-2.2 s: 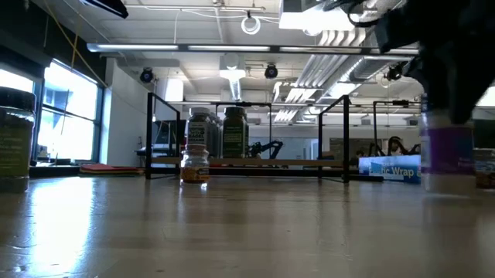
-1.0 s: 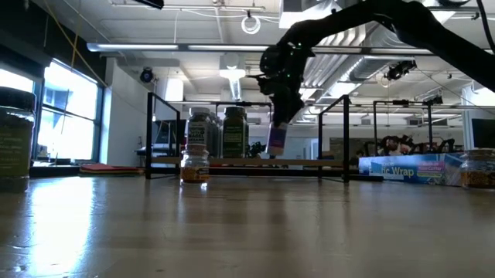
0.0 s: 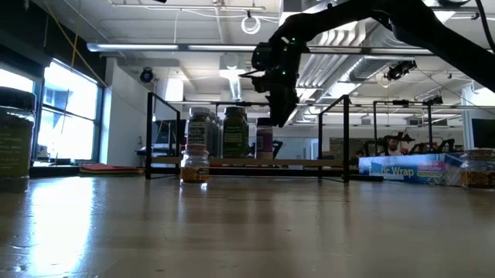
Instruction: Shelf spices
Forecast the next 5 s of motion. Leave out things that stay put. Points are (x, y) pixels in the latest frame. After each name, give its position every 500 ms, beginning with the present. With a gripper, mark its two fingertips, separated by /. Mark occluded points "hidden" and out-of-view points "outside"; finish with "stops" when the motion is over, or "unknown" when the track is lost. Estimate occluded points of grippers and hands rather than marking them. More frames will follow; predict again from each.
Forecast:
olive-label spice bottle: (8, 140) (8, 140) (8, 140) (8, 140) (8, 140) (13, 140) (41, 141) (68, 143) (95, 144) (120, 144) (146, 145)
robot's left gripper: (170, 0)/outside (165, 6)/(165, 4) (158, 17)/(157, 15) (156, 18)/(156, 13) (128, 20)/(126, 12) (14, 23)/outside outside (36, 124)/(20, 115) (93, 120)/(85, 112) (124, 119)/(117, 111) (131, 130)/(125, 122)
robot's right gripper: (273, 125)/(279, 127) (272, 92)/(273, 99) (302, 60)/(304, 68) (321, 59)/(325, 73) (299, 78)/(302, 94) (284, 83)/(291, 97) (280, 77)/(287, 92) (279, 71)/(285, 89) (248, 63)/(255, 85) (156, 94)/(173, 105) (143, 106)/(161, 114)

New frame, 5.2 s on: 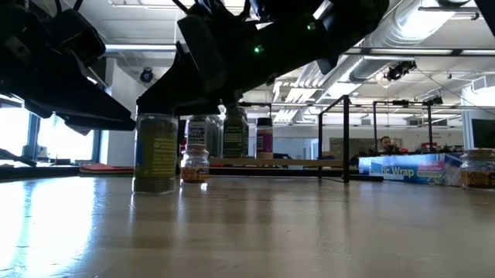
olive-label spice bottle: (156, 145) (204, 132) (251, 119) (268, 127) (266, 136) stops
robot's left gripper: (135, 127)/(130, 120) (138, 119)/(132, 110) (139, 113)/(135, 103) (160, 110)/(160, 101) (168, 115)/(168, 107) (166, 115)/(165, 105) (165, 115)/(164, 104) (167, 112)/(166, 102) stops
robot's right gripper: (142, 104)/(158, 111) (179, 86)/(190, 91) (264, 76)/(272, 79) (258, 115)/(266, 117) (258, 118)/(268, 121) (257, 105)/(268, 107) (268, 84)/(277, 86) (259, 146)/(264, 145) (264, 146)/(264, 145) (266, 141)/(266, 141) (264, 138)/(264, 138)

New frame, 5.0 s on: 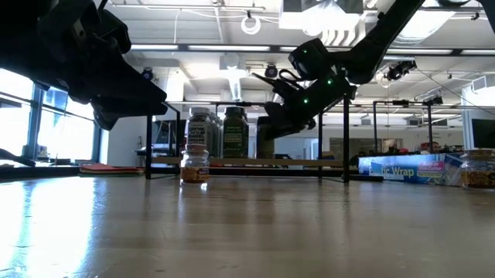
orange spice bottle: hidden hidden hidden hidden hidden hidden (493, 175) (488, 175) (466, 175) (458, 175) (434, 166)
small clear spice jar: (479, 170) (479, 170) (479, 170) (479, 170) (479, 170) (471, 170) (460, 170) stops
robot's left gripper: (168, 111)/(167, 101) (167, 111)/(166, 101) (168, 110)/(167, 101) (168, 110)/(167, 102) (167, 110)/(164, 102) (165, 109)/(161, 100) (165, 108)/(162, 99) (165, 108)/(162, 99) (175, 94)/(172, 84) (201, 53)/(199, 43) (195, 63)/(193, 51)
robot's right gripper: (264, 138)/(264, 138) (293, 65)/(293, 65) (477, 2)/(458, 20) outside outside outside outside outside outside (480, 131)/(470, 132) (488, 159)/(433, 158)

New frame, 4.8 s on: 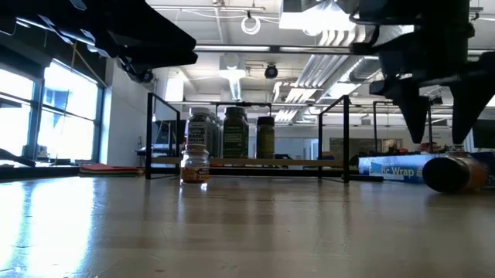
orange spice bottle: (455, 175) (404, 153) (353, 131) (302, 110) (287, 123) (273, 136) (260, 144) (254, 135) (262, 127) (267, 130) (268, 133)
robot's left gripper: (198, 58)/(197, 46) (195, 63)/(193, 52) (196, 62)/(194, 51) (190, 56)/(188, 43) (188, 56)/(186, 42) (188, 57)/(186, 43) (188, 57)/(186, 43) (187, 56)/(184, 41) (181, 51)/(177, 35) stops
robot's right gripper: (458, 142)/(421, 143) (493, 189)/(439, 184) (358, 136)/(347, 135) (280, 72)/(281, 84) (246, 97)/(252, 105) (251, 96)/(257, 104) (249, 101)/(252, 108) (246, 110)/(250, 113) (247, 100)/(254, 99) (253, 111)/(262, 114) (252, 101)/(262, 103)

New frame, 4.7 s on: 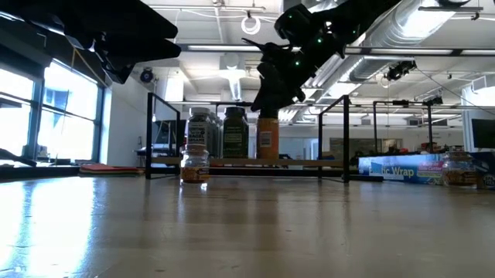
small clear spice jar: (195, 165) (195, 165) (195, 165) (195, 165) (195, 165) (195, 165) (195, 165) (198, 165) (227, 157) (336, 167) (393, 173)
robot's left gripper: (181, 51)/(177, 35) (182, 50)/(178, 34) (181, 50)/(178, 33) (176, 53)/(172, 36) (179, 82)/(180, 72) (100, 149)/(102, 144) (99, 151)/(102, 145) (112, 144)/(116, 138) (121, 139)/(125, 133) (141, 118)/(143, 112) (140, 118)/(143, 111)
robot's right gripper: (252, 110)/(261, 113) (256, 86)/(264, 87) (265, 132)/(268, 132) (281, 120)/(282, 120) (361, 43)/(358, 48) (236, 92)/(236, 93) (177, 128)/(188, 132) (183, 151)/(194, 151) (199, 109)/(202, 112) (285, 45)/(285, 46) (313, 54)/(313, 54)

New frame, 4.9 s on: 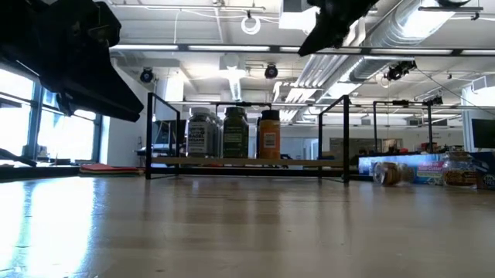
small clear spice jar: (392, 173) (397, 174) (400, 174) (403, 174) (400, 174) (378, 175) (349, 174) (338, 174) (350, 174) (328, 174) (312, 175)
robot's left gripper: (140, 118)/(143, 111) (146, 111)/(149, 107) (150, 111)/(152, 104) (154, 118)/(155, 110) (154, 120)/(156, 111) (154, 112)/(154, 101) (157, 112)/(158, 101) (159, 104)/(160, 91) stops
robot's right gripper: (297, 55)/(297, 55) (414, 73)/(414, 73) (443, 97)/(442, 96) (433, 159)/(423, 153) (424, 173)/(415, 168) (417, 184)/(401, 181) (401, 135)/(368, 132) (350, 166)/(326, 163) (345, 183)/(331, 181) (332, 162)/(332, 162) (331, 114)/(331, 114)

